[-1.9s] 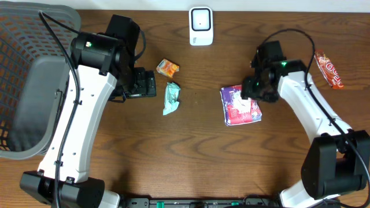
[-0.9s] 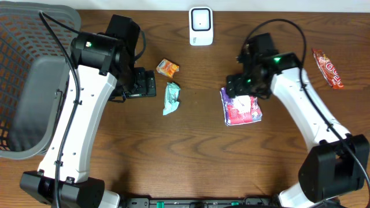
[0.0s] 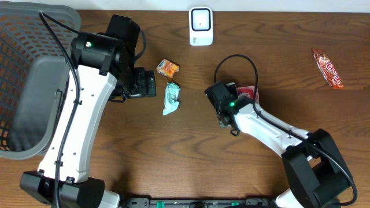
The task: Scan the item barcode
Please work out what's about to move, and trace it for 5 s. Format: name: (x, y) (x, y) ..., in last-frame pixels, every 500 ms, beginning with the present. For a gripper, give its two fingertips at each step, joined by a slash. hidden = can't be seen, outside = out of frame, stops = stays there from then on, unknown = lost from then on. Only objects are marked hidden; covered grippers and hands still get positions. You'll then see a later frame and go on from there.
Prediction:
purple and red packet: (240, 105) (221, 84) (225, 101) (235, 100) (235, 100) (237, 100) (236, 101) (225, 101) (224, 101) (237, 102) (244, 103)
robot's right gripper: (235, 113)/(235, 113) (218, 87)/(218, 87) (232, 100)/(234, 104) (254, 89)/(266, 95) (229, 102)/(245, 101) (222, 109)/(239, 104) (229, 102)/(229, 102) (217, 89)/(217, 89) (229, 104)/(231, 105) (247, 89)/(267, 95) (247, 82)/(275, 87)

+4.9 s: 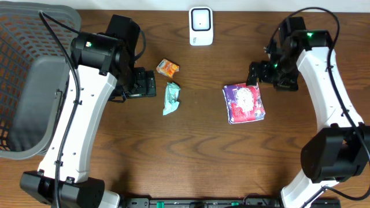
purple and red packet: (244, 103) (244, 103) (244, 103) (243, 104) (249, 94) (254, 90) (232, 107) (214, 114) (214, 114) (214, 114) (211, 109)
robot's right gripper: (248, 84)/(275, 89) (246, 83)/(274, 85) (245, 93)/(271, 94) (251, 106)/(251, 106) (264, 87)/(264, 87) (261, 91)/(261, 91) (218, 112)/(232, 109) (213, 98)/(234, 95) (195, 101)/(219, 96) (190, 121)/(211, 115) (209, 121)/(209, 121)

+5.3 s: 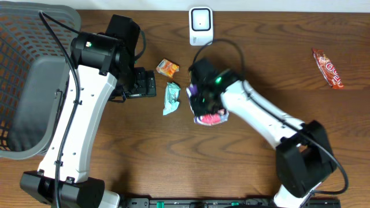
purple and red packet: (208, 104) (214, 86) (236, 106) (252, 107) (262, 107) (262, 107) (262, 107) (262, 107) (249, 111) (233, 113) (229, 113)
robot's right gripper: (199, 110)/(200, 110) (210, 90)/(210, 91) (237, 106)/(240, 111) (267, 95)/(284, 103) (261, 97)/(280, 102) (239, 108)/(258, 107) (227, 102)/(243, 100) (276, 91)/(276, 91) (271, 106)/(271, 106) (245, 97)/(245, 97) (237, 101)/(238, 101)

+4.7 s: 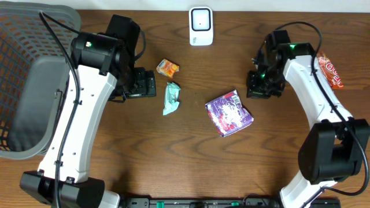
purple and red packet: (229, 113) (229, 113) (238, 121) (238, 121) (238, 121) (238, 121) (238, 121) (238, 121) (238, 121) (228, 107) (222, 102)
robot's right gripper: (248, 96)/(250, 96) (234, 104)/(234, 104) (244, 115)/(246, 115) (242, 116)/(245, 116) (234, 126)/(238, 126) (223, 108)/(241, 105) (205, 120)/(229, 113) (202, 120)/(225, 112) (214, 127)/(232, 122) (224, 116)/(224, 116) (212, 88)/(212, 88)

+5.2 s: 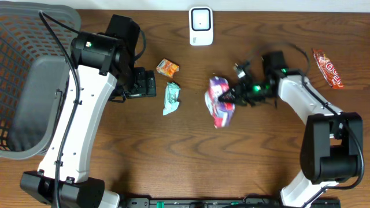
purple and red packet: (220, 102) (245, 107) (245, 108) (239, 72) (215, 25) (217, 10) (268, 28) (319, 64) (323, 69) stops
robot's right gripper: (221, 100)/(222, 100) (251, 91)/(267, 101) (251, 108)/(266, 115) (244, 88)/(244, 88) (224, 25)/(224, 25) (214, 19)/(214, 19) (308, 31)/(308, 31) (314, 47)/(334, 55) (251, 32)/(273, 37) (188, 74)/(211, 68) (182, 78)/(205, 78)

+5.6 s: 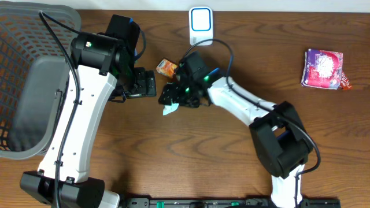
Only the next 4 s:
teal wrapped snack: (171, 98) (194, 100) (224, 100) (232, 110) stops
robot's right gripper: (160, 101)/(178, 103) (176, 106)/(176, 106) (228, 106)/(228, 106) (231, 117)/(238, 116) (227, 99)/(256, 97) (227, 93)/(254, 93) stops

